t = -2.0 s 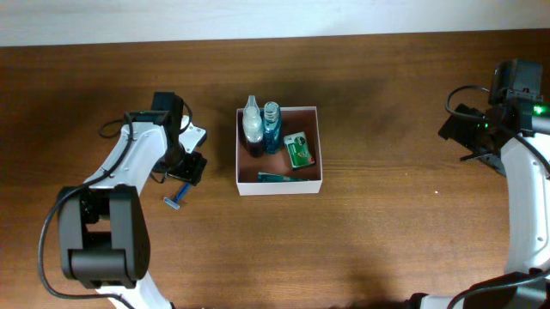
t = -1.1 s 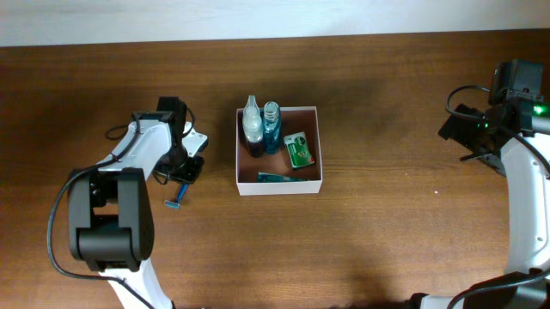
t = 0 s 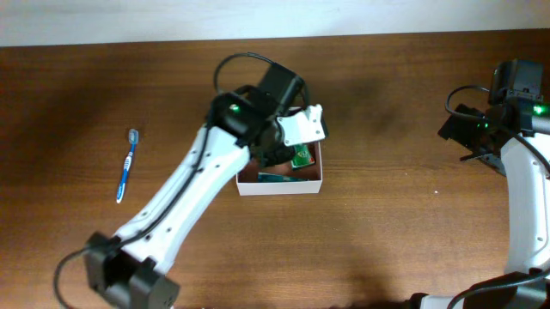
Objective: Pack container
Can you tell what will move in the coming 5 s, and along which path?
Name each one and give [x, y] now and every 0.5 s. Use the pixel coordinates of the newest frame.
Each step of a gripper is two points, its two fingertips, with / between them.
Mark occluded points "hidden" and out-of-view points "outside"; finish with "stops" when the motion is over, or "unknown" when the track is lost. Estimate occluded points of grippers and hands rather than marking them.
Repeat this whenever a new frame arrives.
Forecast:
blue and white toothbrush: [127, 166] [127, 166] [127, 166] [127, 166] [127, 166] [127, 166] [127, 166] [136, 166] [149, 163] [179, 137] [232, 127]
robot's left gripper: [282, 141]/[282, 143] [285, 150]/[286, 155] [274, 141]/[281, 170] [178, 109]/[206, 126] [105, 153]/[138, 150] [111, 164]/[146, 162] [119, 164]/[153, 163] [140, 166]/[148, 166] [148, 168]/[148, 168] [175, 127]/[176, 127] [233, 127]/[234, 127]

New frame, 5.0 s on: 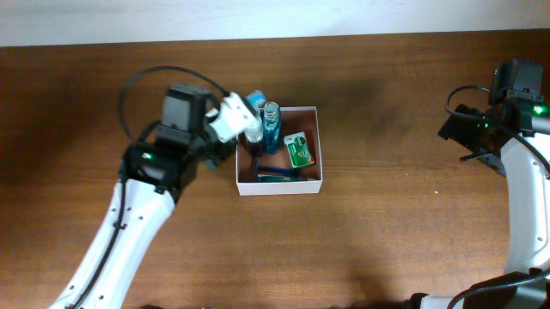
blue and white toothbrush: [229, 125] [267, 145] [283, 163] [282, 170] stops
robot's left gripper: [228, 125]/[228, 126] [280, 142]/[280, 143] [281, 142]/[284, 152] [280, 117]/[294, 158] [249, 119]/[278, 154] [166, 98]/[213, 119] [146, 149]/[194, 164] [147, 187]/[194, 197] [143, 194]/[190, 202] stops

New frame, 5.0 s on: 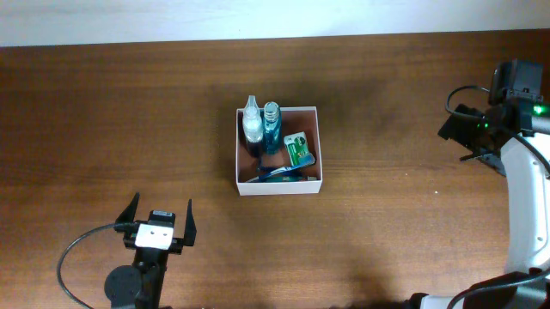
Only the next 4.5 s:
robot's right gripper: [452, 134]/[494, 160] [467, 124]/[515, 149] [458, 127]/[508, 144] [411, 172]/[456, 177] [395, 182]/[439, 182] [391, 187]/[434, 187] stops

